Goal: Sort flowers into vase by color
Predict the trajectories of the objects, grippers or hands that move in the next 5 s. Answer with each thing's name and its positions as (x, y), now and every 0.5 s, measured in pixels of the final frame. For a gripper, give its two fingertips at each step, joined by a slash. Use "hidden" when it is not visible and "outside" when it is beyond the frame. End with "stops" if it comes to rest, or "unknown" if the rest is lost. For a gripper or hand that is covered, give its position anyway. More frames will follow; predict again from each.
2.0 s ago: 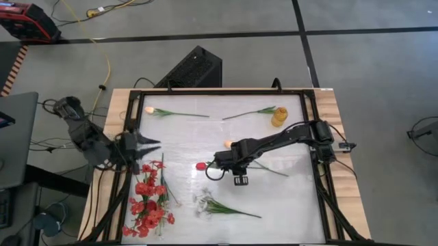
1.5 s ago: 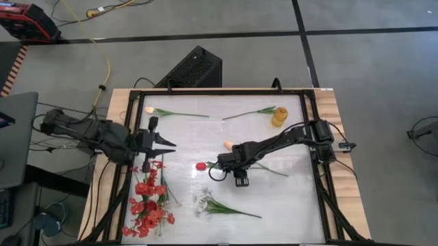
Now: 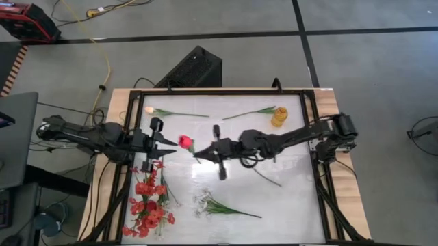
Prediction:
red tulip: (190, 148) (183, 145) (176, 143) (163, 141) (146, 140) (128, 139) (115, 156) (103, 174) (107, 181) (111, 189) (116, 192)
robot's left gripper: (178, 145)/(177, 150) (183, 145)/(181, 155) (183, 145)/(182, 155) (183, 146)/(183, 151) (184, 148)/(184, 148) (147, 156)/(147, 156) (95, 172)/(95, 172) (112, 187)/(112, 187) (119, 201)/(119, 201) stops
robot's right gripper: (193, 155)/(193, 154) (181, 153)/(181, 152) (181, 149)/(181, 149) (181, 148)/(181, 148) (182, 151)/(182, 147) (190, 160)/(189, 149) (195, 179)/(193, 168) (198, 192)/(196, 181) stops

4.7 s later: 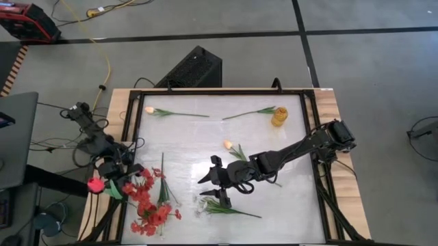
red tulip: (112, 192) (118, 193) (123, 193) (126, 192) (127, 190) (129, 186) (131, 181) (132, 183) (133, 186) (136, 179) (134, 176)
bunch of red flowers: (149, 203) (149, 203) (150, 202) (149, 202) (147, 202) (142, 203) (135, 204) (133, 205) (132, 206) (136, 201) (135, 200)
red vase: (149, 208) (148, 209) (148, 209) (147, 209) (145, 210) (142, 210) (139, 209) stops
robot's left gripper: (123, 203)/(123, 203) (122, 202)/(122, 202) (131, 204)/(131, 204) (129, 206)/(129, 206) (133, 205)/(129, 206) (135, 200)/(131, 201) (138, 194)/(134, 197) (136, 196)/(129, 200) (135, 194)/(129, 198) (132, 190)/(128, 194) (132, 189)/(128, 194)

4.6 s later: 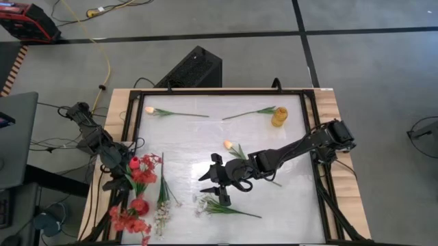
red tulip: (136, 178) (133, 175) (130, 173) (129, 172) (130, 172) (132, 171) (137, 169) (136, 167) (134, 165) (135, 168) (136, 170)
robot's left gripper: (132, 190)/(128, 195) (132, 188)/(127, 193) (132, 184)/(127, 189) (134, 185)/(129, 190) (136, 184)/(130, 189) (139, 180)/(133, 185) (142, 176)/(137, 182) (140, 167)/(135, 174) (136, 168)/(131, 174) (131, 177)/(126, 182) (123, 173)/(120, 178)
robot's right gripper: (200, 191)/(199, 180) (201, 191)/(199, 180) (201, 191)/(199, 180) (187, 172)/(186, 160) (160, 152)/(160, 142) (142, 139)/(142, 135) (142, 141)/(142, 141) (141, 149)/(141, 148) (144, 161)/(143, 160) (166, 157)/(165, 156) (192, 150)/(192, 150)

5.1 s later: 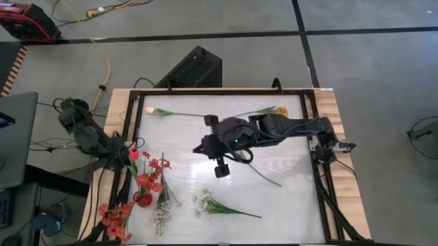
robot's left gripper: (124, 167)/(121, 172) (130, 116)/(128, 122) (135, 104)/(138, 111) (140, 111)/(142, 119) (176, 111)/(180, 119) (210, 84)/(212, 90) (235, 86)/(237, 91) (233, 104)/(235, 109) (223, 113)/(224, 117) stops
robot's right gripper: (195, 152)/(195, 151) (229, 159)/(229, 158) (243, 172)/(243, 172) (247, 171)/(247, 170) (245, 177)/(245, 177) (242, 185)/(242, 184) (242, 184)/(242, 183) stops

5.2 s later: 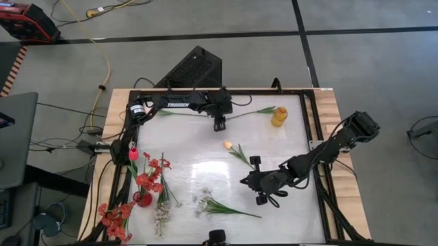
red tulip: (258, 112) (258, 112) (258, 112) (258, 112) (258, 112) hidden hidden hidden (245, 112) (236, 115) (234, 117)
robot's left gripper: (224, 114)/(224, 119) (220, 116)/(221, 122) (219, 111)/(220, 116) (218, 107)/(219, 112) (212, 108)/(213, 114) (211, 111)/(212, 117) (215, 121)/(215, 126) (223, 124)/(222, 129) (224, 123)/(223, 127) (223, 128)/(223, 133) (223, 130)/(222, 132)
robot's right gripper: (240, 182)/(240, 181) (238, 173)/(238, 172) (243, 120)/(243, 117) (254, 112)/(253, 105) (256, 116)/(255, 111) (255, 105)/(254, 105) (252, 89)/(252, 89) (247, 101)/(247, 101) (237, 116)/(237, 116) (230, 118)/(230, 118) (227, 121)/(227, 121)

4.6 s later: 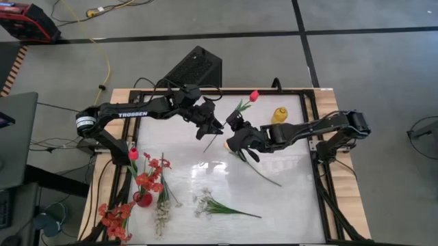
red tulip: (234, 116) (234, 118) (237, 115) (189, 104) (146, 113) (112, 152) (80, 165) (87, 168) (102, 169) (99, 162) (112, 169)
robot's left gripper: (223, 128)/(223, 133) (223, 131)/(222, 132) (224, 127)/(224, 127) (199, 105)/(199, 105) (159, 134)/(159, 134) (129, 169)/(129, 169) (101, 182)/(101, 182) (109, 177)/(109, 177) (115, 177)/(115, 177) (113, 171)/(113, 171) (117, 176)/(117, 176)
robot's right gripper: (229, 118)/(229, 118) (227, 122)/(227, 122) (227, 132)/(224, 128) (238, 143)/(235, 134) (233, 153)/(230, 144) (218, 163)/(217, 154) (217, 182)/(215, 173) (209, 195)/(208, 186) (210, 197)/(209, 188) stops

